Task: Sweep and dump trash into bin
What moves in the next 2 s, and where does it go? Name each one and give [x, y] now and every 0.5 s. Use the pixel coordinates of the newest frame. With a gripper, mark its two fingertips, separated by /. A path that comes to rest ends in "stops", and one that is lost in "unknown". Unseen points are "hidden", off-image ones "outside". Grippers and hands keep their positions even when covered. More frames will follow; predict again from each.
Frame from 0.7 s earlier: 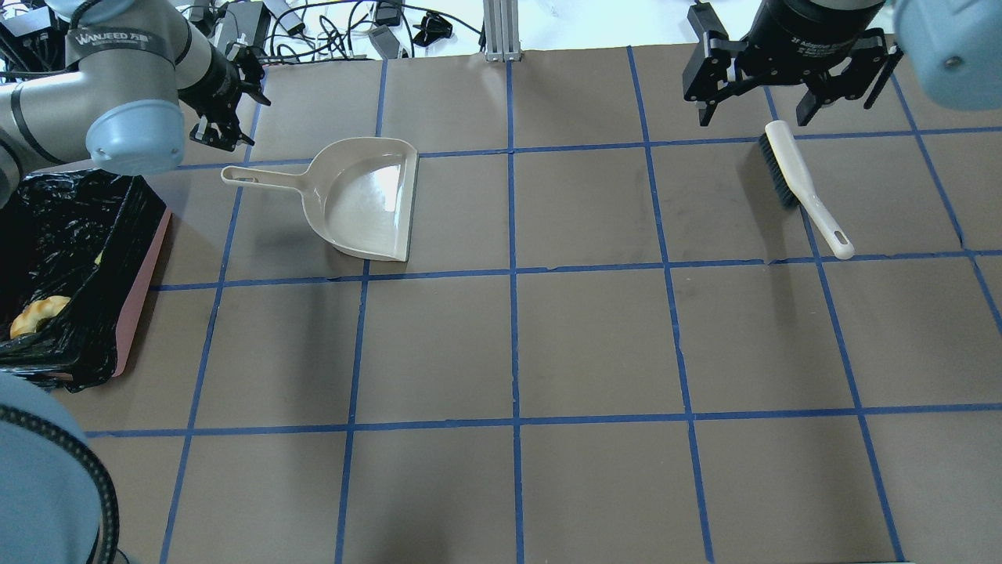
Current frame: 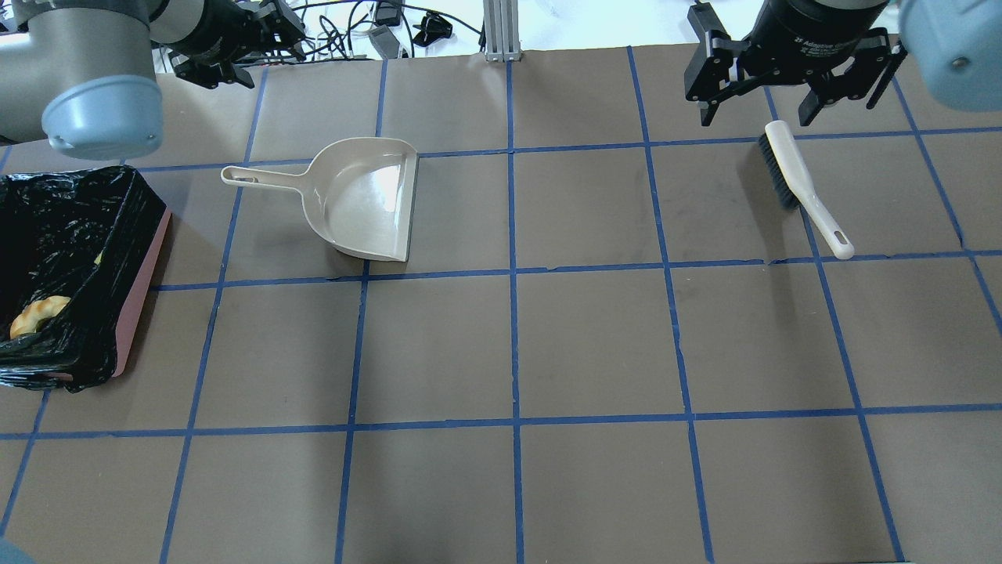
robot's left gripper: [256, 81]/[302, 57] [213, 115]/[283, 102] [194, 170]/[269, 162] [175, 180]/[256, 176] [198, 174]/[278, 172]

